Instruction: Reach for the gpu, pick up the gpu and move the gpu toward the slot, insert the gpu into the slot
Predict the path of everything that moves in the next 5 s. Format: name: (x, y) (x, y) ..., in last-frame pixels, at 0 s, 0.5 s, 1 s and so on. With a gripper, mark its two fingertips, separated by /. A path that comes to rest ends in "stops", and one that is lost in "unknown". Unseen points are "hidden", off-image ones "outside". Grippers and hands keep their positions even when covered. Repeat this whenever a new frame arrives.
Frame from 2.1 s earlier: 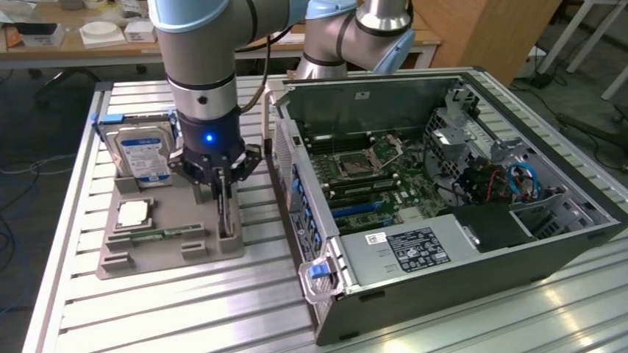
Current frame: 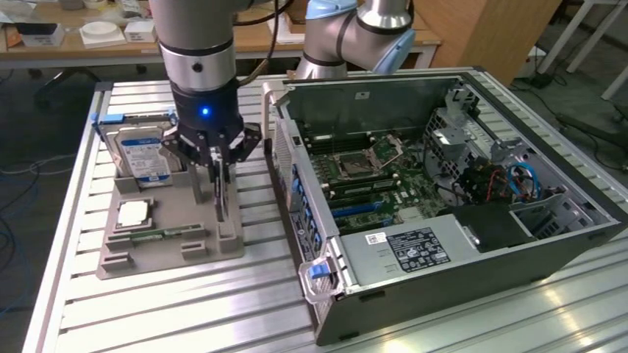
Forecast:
graphics card: (221, 187) (219, 179) (218, 171) (216, 163) (215, 153) (213, 142) (211, 131) (216, 125) (222, 121) (228, 117) (237, 115)
gripper: (227, 179)/(215, 180) (226, 174)/(215, 175) (225, 166)/(213, 167) (224, 156)/(212, 157) (222, 144)/(210, 145) (221, 133)/(208, 133) (220, 121)/(206, 122) (219, 112)/(205, 113) (225, 110)/(212, 111) (234, 108)/(221, 109) (243, 106)/(230, 106)

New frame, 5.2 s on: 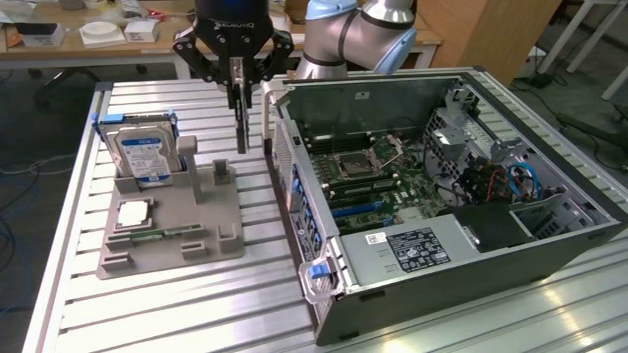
graphics card: (240, 114) (244, 114) (249, 114) (254, 114) (257, 114) (262, 113) (267, 113) (272, 112) (276, 110) (282, 109) (290, 108)
gripper: (246, 106)/(233, 106) (249, 106)/(236, 106) (253, 107)/(240, 108) (259, 107)/(246, 107) (261, 107)/(248, 107) (265, 106)/(252, 107) (270, 106)/(257, 106) (273, 105)/(261, 106) (277, 102)/(264, 103) (284, 101)/(272, 102) (292, 100)/(280, 101)

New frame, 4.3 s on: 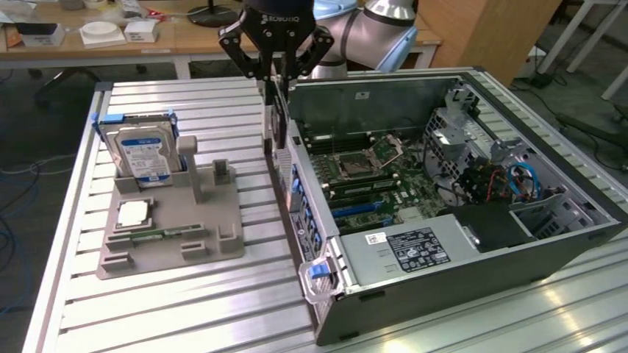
graphics card: (279, 109) (287, 108) (295, 107) (303, 107) (311, 106) (316, 105) (321, 104) (326, 103) (331, 103) (336, 102) (341, 102)
gripper: (281, 101)/(269, 102) (289, 100)/(277, 101) (297, 99)/(285, 100) (304, 99)/(292, 99) (311, 98)/(299, 99) (316, 97)/(304, 98) (321, 97)/(309, 98) (325, 97)/(314, 97) (328, 96)/(317, 97) (334, 96)/(323, 96) (340, 95)/(329, 96)

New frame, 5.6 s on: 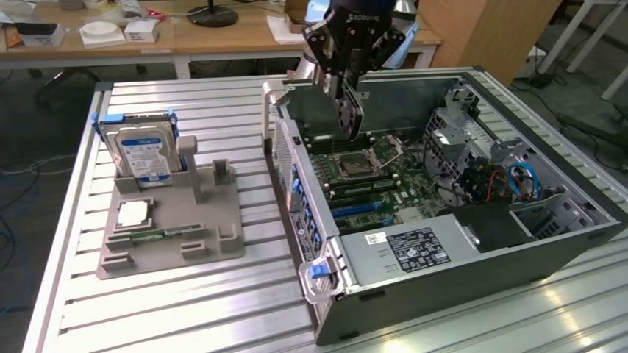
graphics card: (347, 101) (353, 100) (359, 99) (365, 99) (371, 98) (377, 97) stops
gripper: (346, 95)/(335, 95) (353, 94)/(342, 95) (361, 93)/(351, 94) (368, 92)/(358, 93) (373, 92)/(363, 93) (378, 92)/(368, 93) (385, 92)/(375, 93) stops

